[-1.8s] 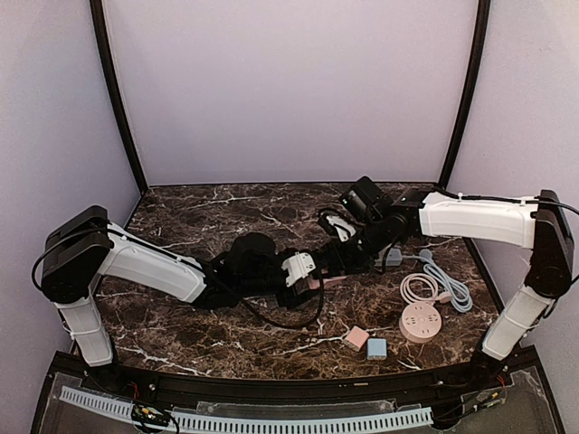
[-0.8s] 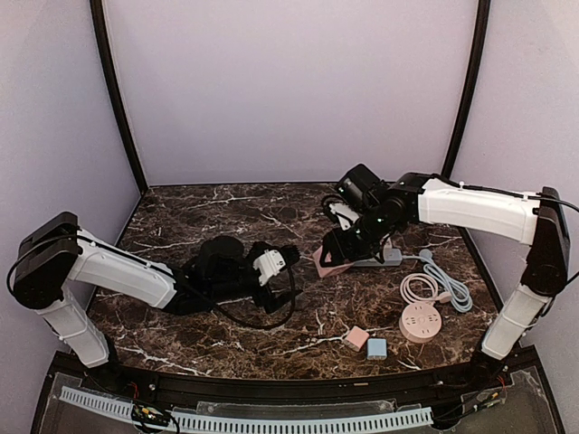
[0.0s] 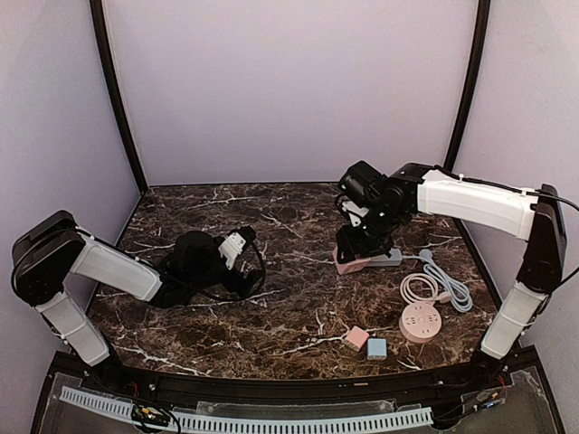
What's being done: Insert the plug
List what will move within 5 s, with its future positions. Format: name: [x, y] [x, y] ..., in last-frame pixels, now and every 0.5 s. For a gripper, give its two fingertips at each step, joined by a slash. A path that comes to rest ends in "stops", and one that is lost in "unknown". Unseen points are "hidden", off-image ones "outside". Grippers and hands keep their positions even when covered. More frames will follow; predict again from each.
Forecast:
pink cube socket adapter: [350, 259] [355, 266] [357, 251] stops
robot's right gripper: [341, 260]/[362, 256] [344, 267]/[366, 263] [345, 249]/[367, 247] [345, 245]/[366, 242] [346, 245]/[367, 243] [346, 246]/[367, 245] [345, 245]/[365, 245] [345, 245]/[366, 246] [345, 245]/[366, 246] [346, 250]/[367, 249] [346, 250]/[367, 249]

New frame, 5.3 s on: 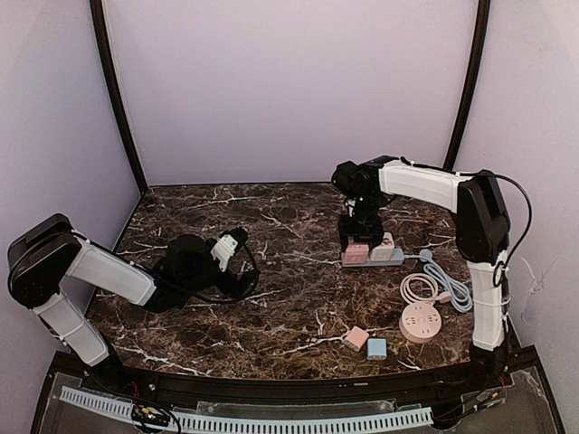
pink cube socket adapter: [356, 251] [356, 251] [340, 254] [320, 258] [312, 259] [306, 259] [285, 251] stops
white cube socket adapter: [382, 247] [382, 247] [366, 248] [346, 248] [337, 249] [331, 248] [309, 240] stops
blue power strip: [373, 258] [373, 258] [357, 258] [338, 258] [329, 259] [323, 258] [303, 253] stops
robot's left gripper: [233, 247]/[258, 271] [232, 248]/[258, 272] [233, 248]/[258, 272] [233, 244]/[258, 268] [232, 243]/[257, 267] [233, 247]/[258, 271] [234, 245]/[259, 269] [237, 245]/[261, 269] [249, 248]/[269, 274] [260, 261]/[277, 289] [268, 269]/[285, 299]
robot's right gripper: [346, 251]/[367, 251] [346, 251]/[367, 251] [329, 256]/[350, 252] [306, 259]/[327, 255] [295, 261]/[315, 257] [294, 261]/[314, 256] [267, 250]/[294, 244] [263, 224]/[294, 218] [310, 235]/[345, 228] [345, 260]/[380, 253] [375, 265]/[412, 263]

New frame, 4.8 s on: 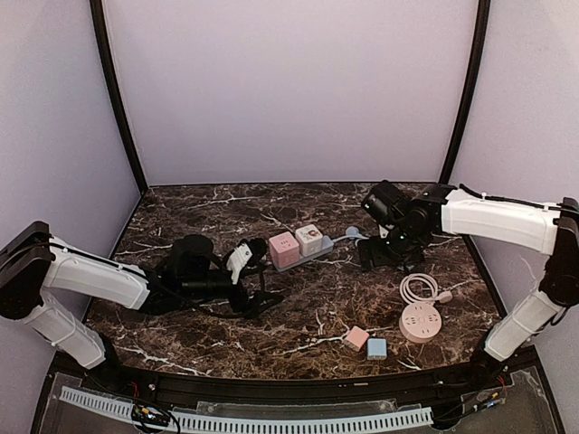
round pink power socket: [421, 321] [421, 321] [421, 321] [423, 318] [429, 313] [412, 308] [383, 306] [355, 305] stops
robot's left gripper: [266, 268]/[282, 298] [272, 268]/[288, 298] [273, 264]/[290, 294] [277, 263]/[294, 292] [276, 263]/[294, 291] [274, 262]/[292, 289] [269, 263]/[288, 290] [267, 263]/[286, 290] [270, 266]/[288, 293] [297, 284]/[310, 314] [328, 318]/[345, 349]
robot's right gripper: [363, 265]/[400, 261] [389, 272]/[424, 273] [386, 277]/[417, 280] [395, 283]/[404, 284] [395, 283]/[398, 283] [365, 284]/[367, 284] [313, 291]/[314, 290] [299, 298]/[301, 297] [305, 282]/[319, 276] [322, 268]/[355, 257] [349, 250]/[385, 245]

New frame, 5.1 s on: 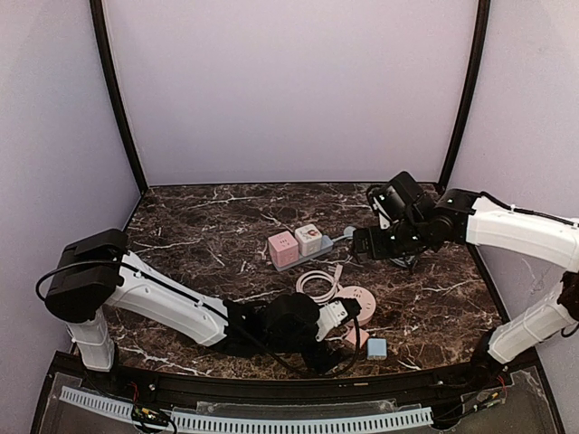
small pink plug: [356, 338] [356, 338] [356, 338] [356, 335] [350, 335] [338, 331] [331, 321] [331, 302] [328, 285] [332, 277] [334, 276]
robot's left gripper: [334, 321]/[351, 352] [331, 328]/[351, 355] [342, 329]/[363, 353] [344, 332]/[359, 347] [344, 332]/[356, 344] [328, 328]/[340, 340] [319, 317]/[329, 332] [318, 293]/[328, 309] [320, 280]/[329, 298] [323, 274]/[332, 292] [325, 272]/[334, 290]
robot's right gripper: [352, 251]/[389, 246] [366, 247]/[402, 246] [371, 245]/[408, 245] [373, 248]/[409, 248] [371, 251]/[408, 250] [367, 251]/[403, 248] [351, 258]/[380, 254] [342, 276]/[363, 267] [336, 283]/[352, 275] [330, 284]/[341, 279] [330, 280]/[339, 277]

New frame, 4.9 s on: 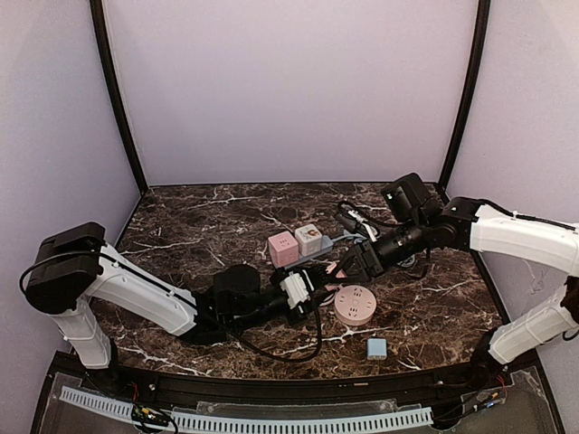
small pink plug: [334, 276] [335, 274] [337, 270] [341, 263] [341, 262] [349, 272] [358, 282] [359, 284] stops
robot's left gripper: [325, 272]/[334, 290] [326, 273]/[335, 291] [322, 264]/[341, 306] [301, 262]/[321, 303] [271, 252]/[296, 285] [255, 248]/[281, 279] [251, 251]/[276, 281] [246, 249]/[272, 280] [240, 248]/[266, 278] stops
robot's right gripper: [330, 280]/[339, 277] [330, 280]/[335, 279] [331, 275]/[335, 273] [339, 268]/[344, 264] [339, 260]/[345, 255] [344, 275]/[350, 269] [357, 280]/[361, 272] [359, 290]/[360, 281] stops

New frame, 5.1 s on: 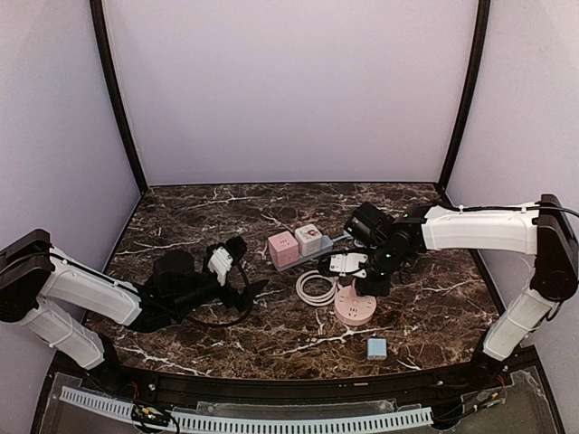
robot's left gripper: [240, 250]/[267, 280] [240, 250]/[267, 280] [244, 256]/[268, 287] [245, 256]/[268, 288] [245, 257]/[268, 288] [245, 257]/[268, 288] [248, 259]/[270, 291] [269, 262]/[285, 294] [307, 287]/[318, 324] [323, 312]/[333, 346] [305, 308]/[318, 340]
robot's right gripper: [360, 293]/[361, 284] [359, 293]/[360, 285] [355, 293]/[356, 285] [355, 293]/[356, 286] [354, 294]/[356, 286] [349, 302]/[358, 275] [346, 283]/[361, 251] [352, 266]/[376, 239] [360, 255]/[394, 240] [376, 305]/[410, 299] [366, 350]/[401, 348]

